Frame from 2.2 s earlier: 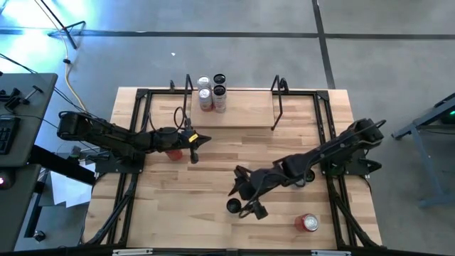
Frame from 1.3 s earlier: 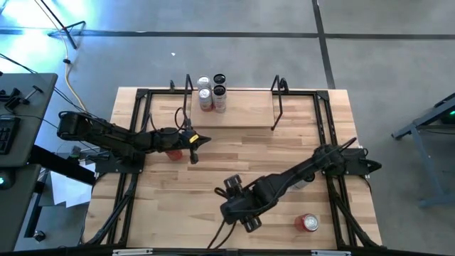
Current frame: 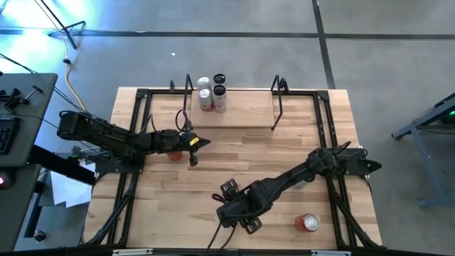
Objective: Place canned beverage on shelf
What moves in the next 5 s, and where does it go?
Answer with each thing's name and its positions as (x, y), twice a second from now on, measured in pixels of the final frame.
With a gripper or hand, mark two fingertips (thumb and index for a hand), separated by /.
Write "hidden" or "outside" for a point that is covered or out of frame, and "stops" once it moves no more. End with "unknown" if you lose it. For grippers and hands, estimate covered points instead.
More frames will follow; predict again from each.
hand on the right: outside outside outside outside outside outside (277, 254)/(279, 245) (272, 246)/(274, 236) (265, 237)/(269, 228) (257, 235)/(263, 226) (254, 236)/(262, 226)
robot's right gripper: (238, 217)/(229, 202) (242, 210)/(230, 197) (240, 211)/(227, 199) (239, 210)/(226, 198) (234, 206)/(226, 196) (238, 154)/(236, 141) (246, 96)/(248, 85) (245, 90)/(245, 81) (243, 91)/(243, 82) (239, 93)/(240, 81) (238, 93)/(238, 80)

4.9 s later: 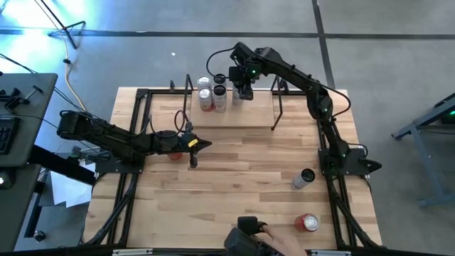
hand on the right: (255, 235)/(262, 226) (256, 240)/(265, 230) (273, 255)/(277, 247) outside outside outside outside outside outside (265, 255)/(268, 250) outside
robot's right gripper: (239, 93)/(239, 81) (237, 90)/(238, 77) (243, 83)/(244, 74) (243, 90)/(243, 90) (247, 102)/(247, 102) (244, 96)/(244, 96) (242, 93)/(242, 93) (240, 97)/(240, 97) (238, 95)/(238, 95) (242, 98)/(242, 98) (264, 130)/(264, 130)

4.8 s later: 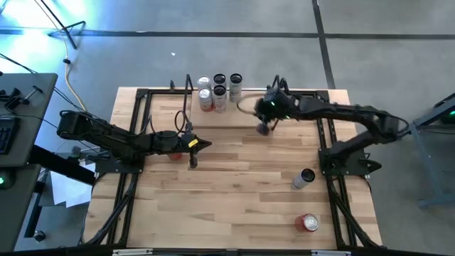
slim silver can with black lid: (304, 178) (304, 178) (304, 178) hidden hidden hidden hidden hidden hidden (259, 149) (232, 112)
robot's right gripper: (254, 115)/(254, 115) (283, 153)/(283, 149) (300, 173)/(302, 157) (303, 181)/(304, 165) (304, 182)/(305, 166) (304, 183)/(306, 167) (304, 183)/(306, 167) (306, 187)/(307, 171) (293, 183)/(299, 173) (263, 152)/(272, 145) (237, 114)/(245, 109)

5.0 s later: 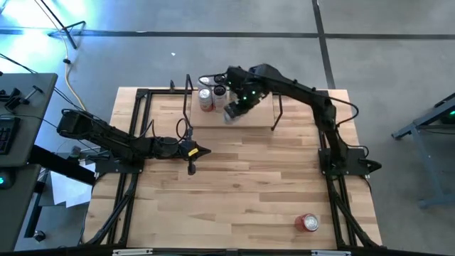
slim silver can with black lid: (232, 112) (247, 107) (245, 109) (245, 109) (245, 109) (245, 109) (245, 109) (245, 109) (244, 109) (240, 112) (240, 112)
robot's right gripper: (237, 114)/(245, 109) (246, 109)/(255, 103) (244, 108)/(254, 101) (242, 104)/(251, 96) (237, 98)/(245, 89) (253, 84)/(254, 82) (245, 102)/(245, 102) (256, 119)/(256, 119) (253, 104)/(253, 104) (250, 101)/(250, 101) (250, 108)/(250, 108)

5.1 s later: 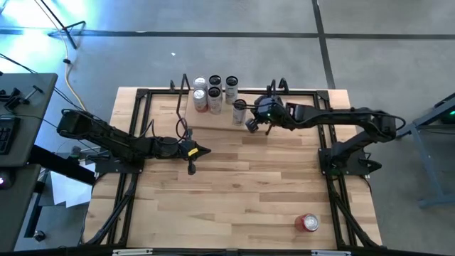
slim silver can with black lid: (240, 112) (240, 112) (240, 111) (240, 110) (240, 110) (235, 108) (234, 108) (234, 106) stops
robot's right gripper: (251, 111)/(251, 111) (268, 128)/(268, 128) (266, 117)/(266, 117) (254, 119)/(254, 119) (249, 108)/(249, 108) (244, 103)/(244, 103) (237, 115)/(237, 115) (240, 106)/(240, 106) (240, 106)/(240, 106) (240, 107)/(240, 107) (233, 111)/(233, 111)

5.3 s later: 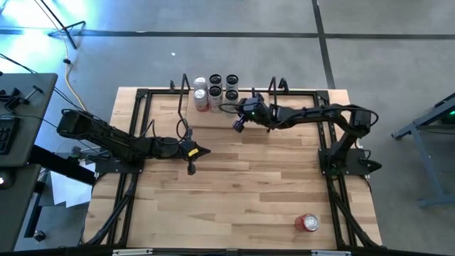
robot's left gripper: (211, 151)/(211, 151) (211, 151)/(211, 151) (211, 151)/(211, 151) (211, 151)/(211, 151) (211, 151)/(211, 151) (211, 151)/(211, 151) (211, 151)/(211, 151) (211, 151)/(211, 151) (185, 150)/(186, 152) (163, 141)/(172, 150) (161, 140)/(172, 149)
robot's right gripper: (235, 107)/(235, 107) (236, 107)/(236, 107) (233, 107)/(233, 107) (229, 114)/(229, 114) (232, 104)/(232, 104) (232, 109)/(232, 109) (234, 105)/(234, 105) (235, 127)/(235, 127) (234, 147)/(234, 147) (243, 161)/(243, 161) (243, 166)/(243, 166)

